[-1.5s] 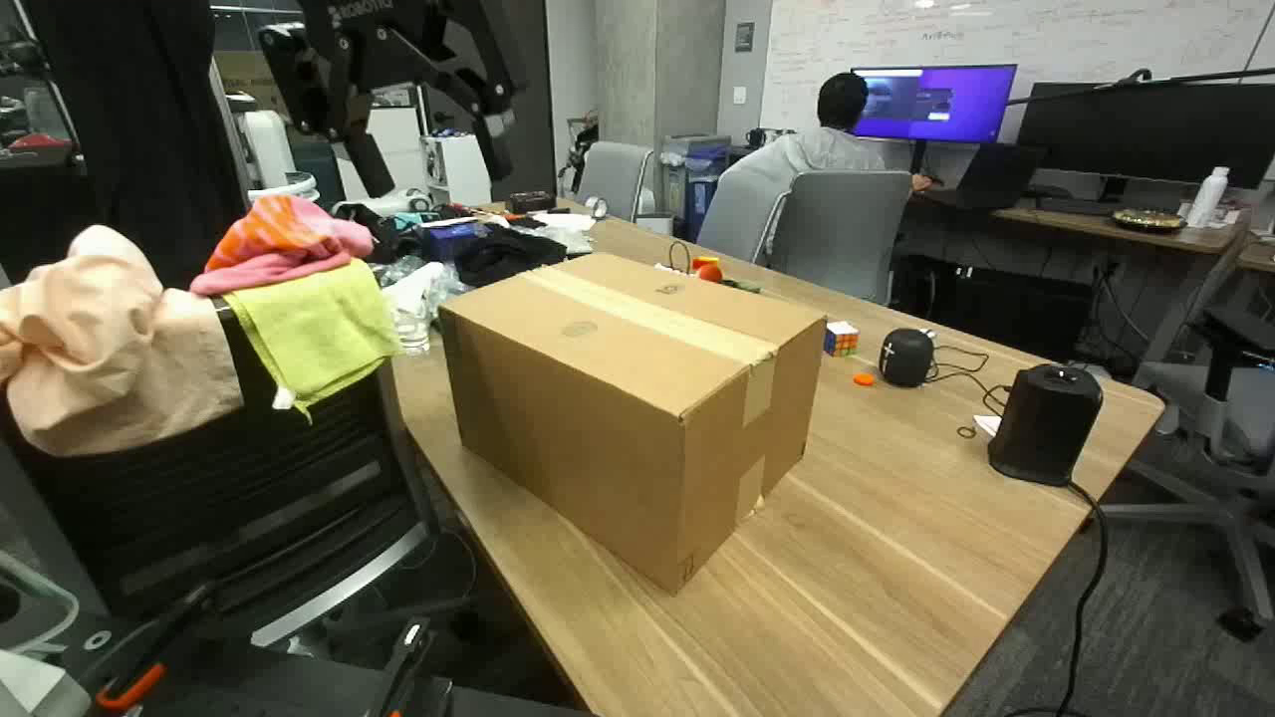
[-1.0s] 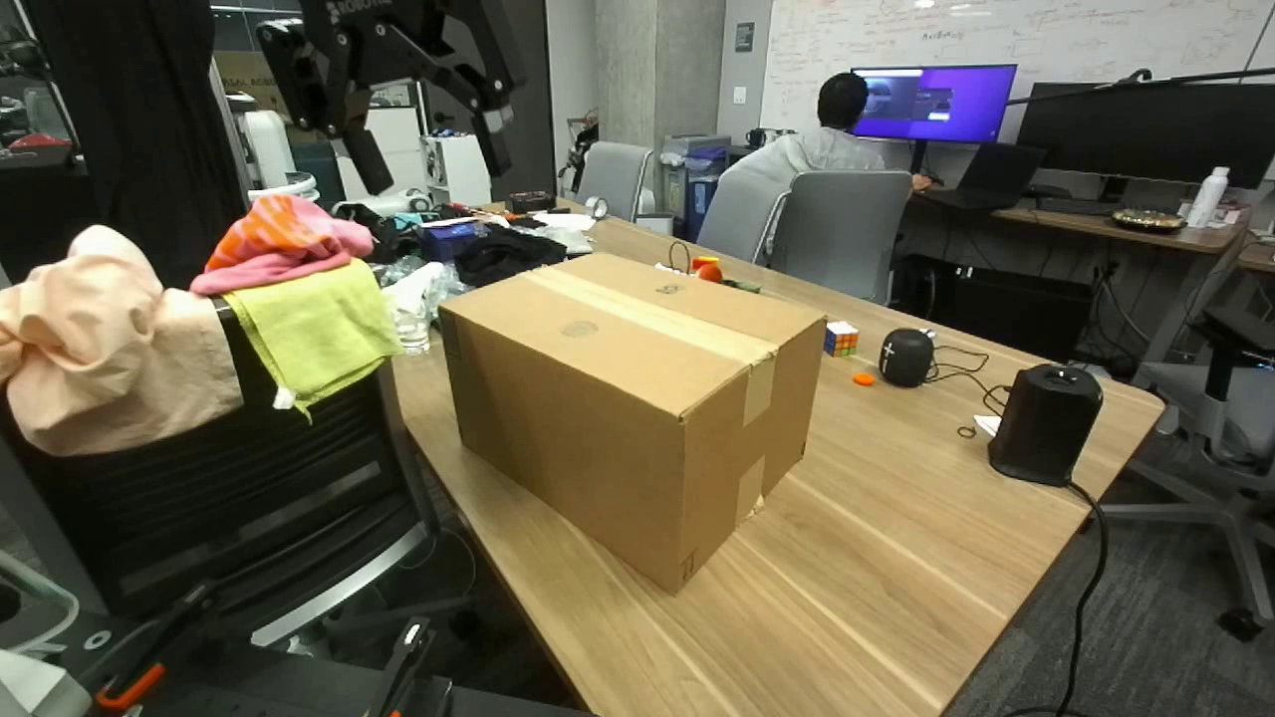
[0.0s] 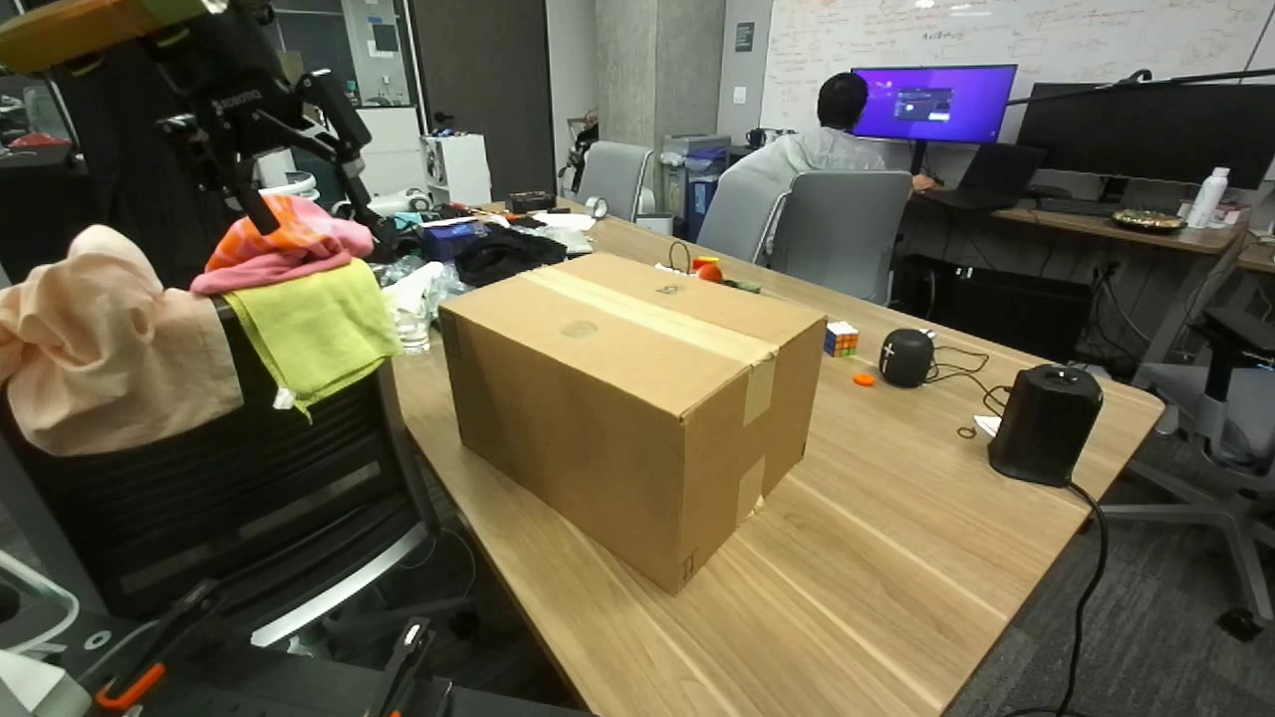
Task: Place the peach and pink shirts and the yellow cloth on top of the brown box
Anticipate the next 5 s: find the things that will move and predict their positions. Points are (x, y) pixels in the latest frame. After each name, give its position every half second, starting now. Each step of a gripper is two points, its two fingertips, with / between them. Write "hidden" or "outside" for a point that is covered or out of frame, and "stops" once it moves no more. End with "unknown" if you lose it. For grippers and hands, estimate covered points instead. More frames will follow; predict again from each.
gripper: (360, 208)/(276, 232) (288, 208)/(208, 229) (198, 226)/(111, 239) (120, 241)/(19, 247) (53, 258)/outside (71, 283)/outside (90, 297)/outside (85, 311)/outside (92, 317)/outside (113, 323)/(1, 352) (95, 325)/(35, 343)

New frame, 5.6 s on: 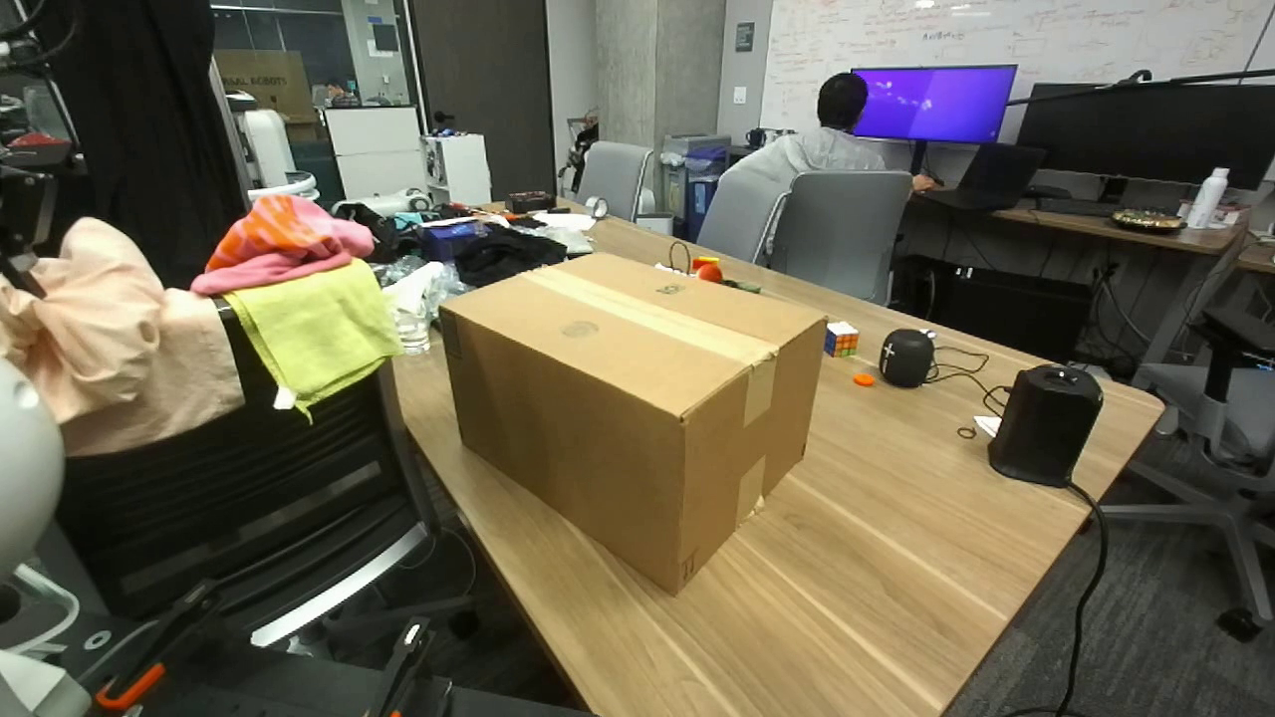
peach shirt: (106, 345) (106, 287) (107, 230) (153, 177) (259, 155) (385, 149) (482, 146) (574, 142) (653, 225) (661, 286) (661, 287)
gripper: (38, 297)/(33, 299) (49, 225)/(44, 227) (75, 104)/(70, 107) outside outside outside (473, 2)/(471, 4) outside (639, 1)/(623, 10) (581, 59)/(541, 81) (521, 48)/(468, 80)

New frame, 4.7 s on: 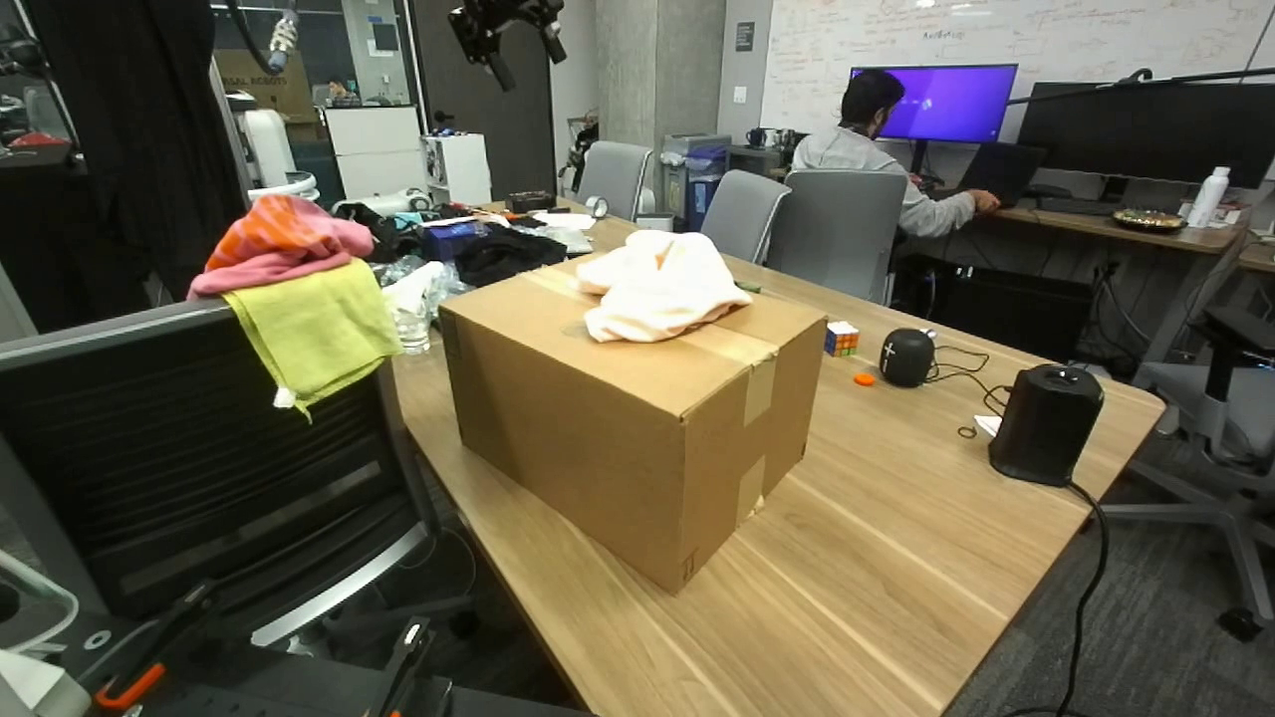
pink and orange shirt: (281, 245) (281, 245) (281, 245) (281, 245) (281, 245) (281, 245) (281, 245) (283, 246) (283, 248) (275, 246) (274, 209)
gripper: (557, 62)/(511, 89) (493, 47)/(434, 79) (369, 90)/(291, 107) (289, 149)/(202, 157) (264, 185)/(178, 195) (240, 212)/(154, 222) (245, 224)/(164, 236) (272, 220)/(201, 241) (289, 227)/(238, 248) (277, 241)/(265, 246) (264, 164)/(261, 165)

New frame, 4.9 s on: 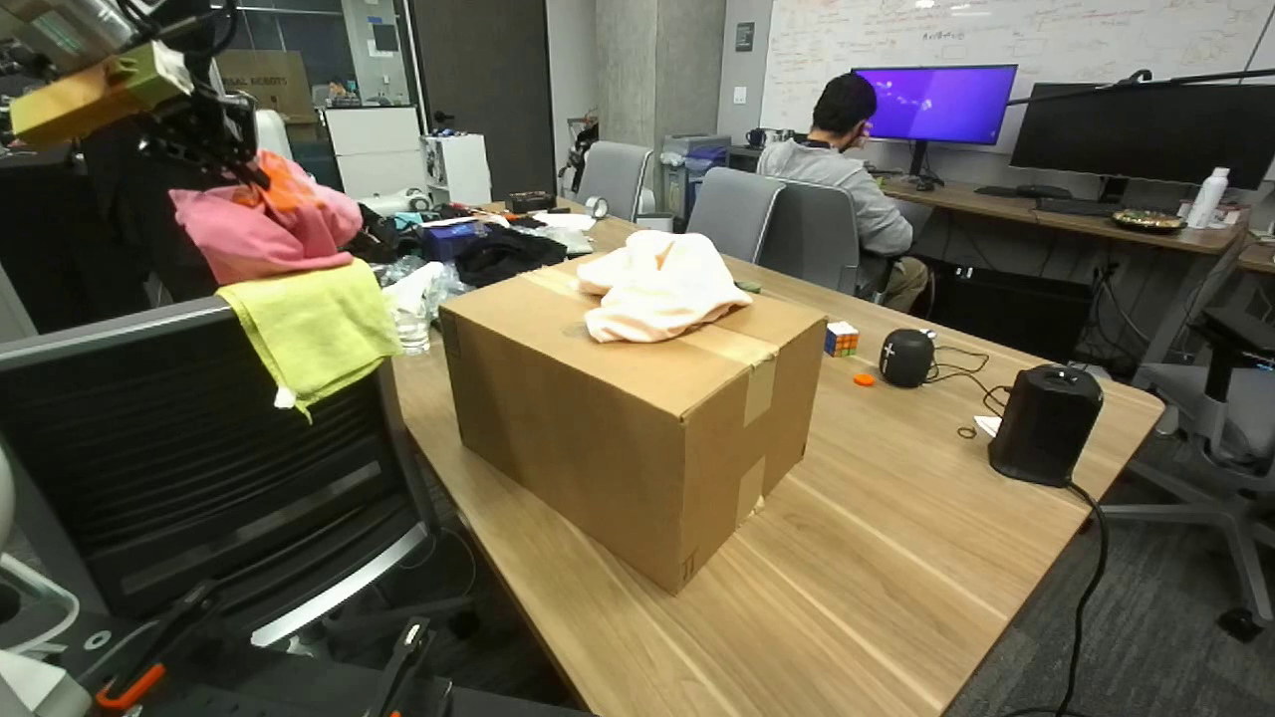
pink and orange shirt: (267, 223) (322, 117) (415, 84) (518, 71) (612, 89) (637, 268) stops
gripper: (265, 183)/(262, 185) (295, 42)/(292, 44) outside/(387, 1) outside outside outside outside/(537, 36) (493, 33)/(448, 77) (416, 63)/(362, 106) (346, 103)/(283, 140) (281, 156)/(210, 187)

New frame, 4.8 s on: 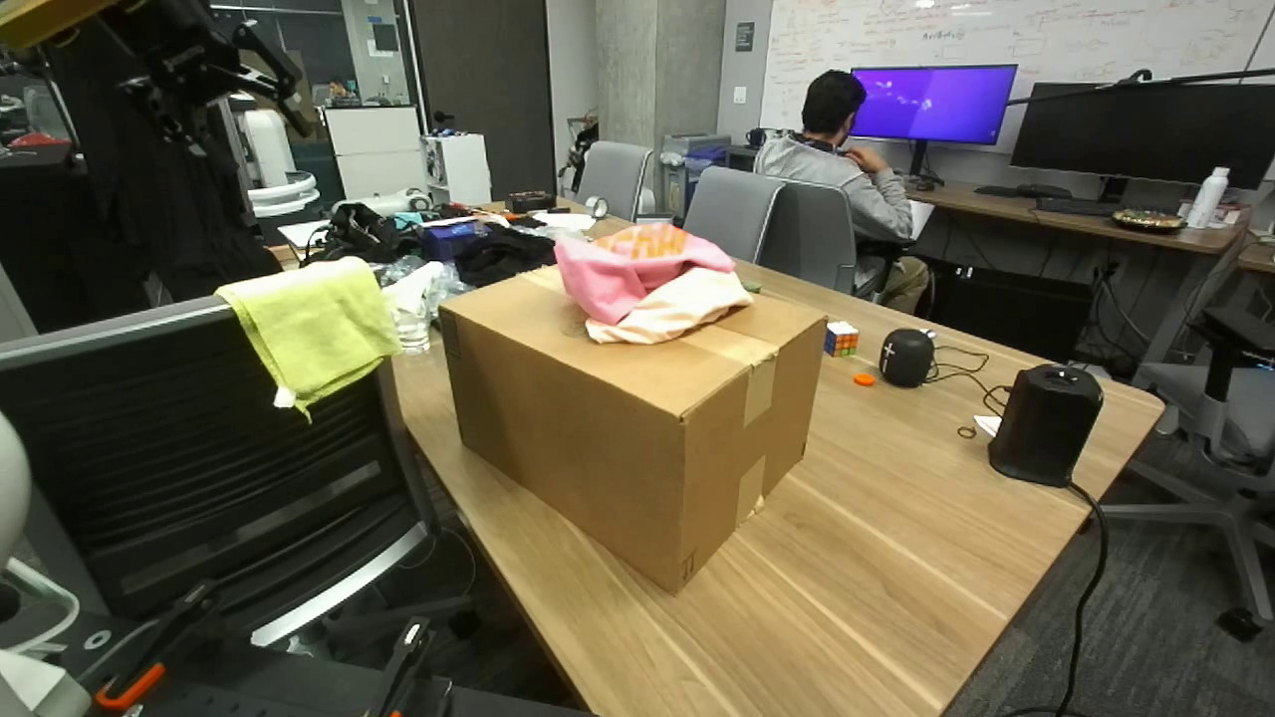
gripper: (306, 135)/(238, 169) (257, 177)/(183, 206) (253, 208)/(179, 235) (246, 247)/(171, 271) (233, 257)/(156, 274) (252, 256)/(181, 276) (281, 254)/(217, 282) (312, 253)/(254, 284) (320, 260)/(263, 290) (321, 264)/(265, 292) (313, 275)/(287, 288)

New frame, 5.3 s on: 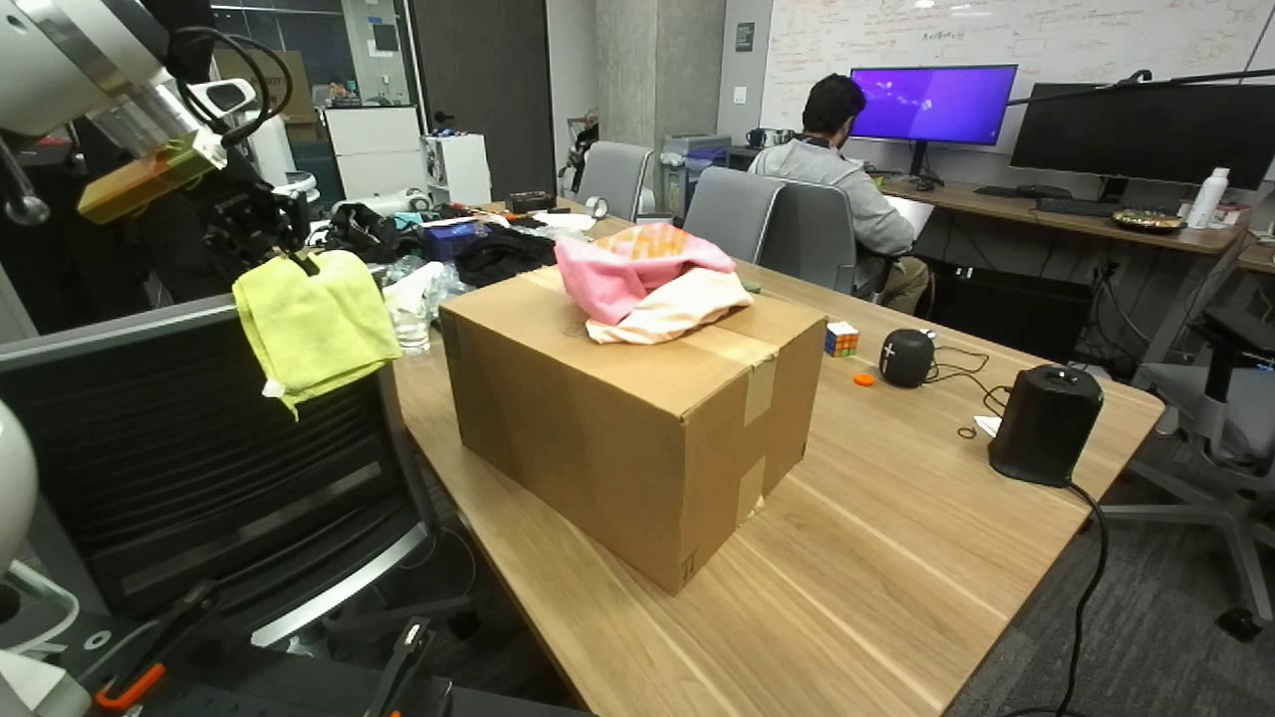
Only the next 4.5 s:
yellow cloth: (315, 323) (309, 306) (314, 213) (351, 145) (443, 119) (533, 102) (597, 105) (626, 166) (640, 260) (643, 285)
gripper: (314, 274)/(308, 277) (315, 251)/(310, 253) (311, 146)/(306, 148) (360, 84)/(355, 86) (449, 60)/(445, 62) (546, 40)/(541, 43) (613, 28)/(608, 32) (634, 12)/(604, 33) (602, 31)/(549, 68) (526, 12)/(450, 45)

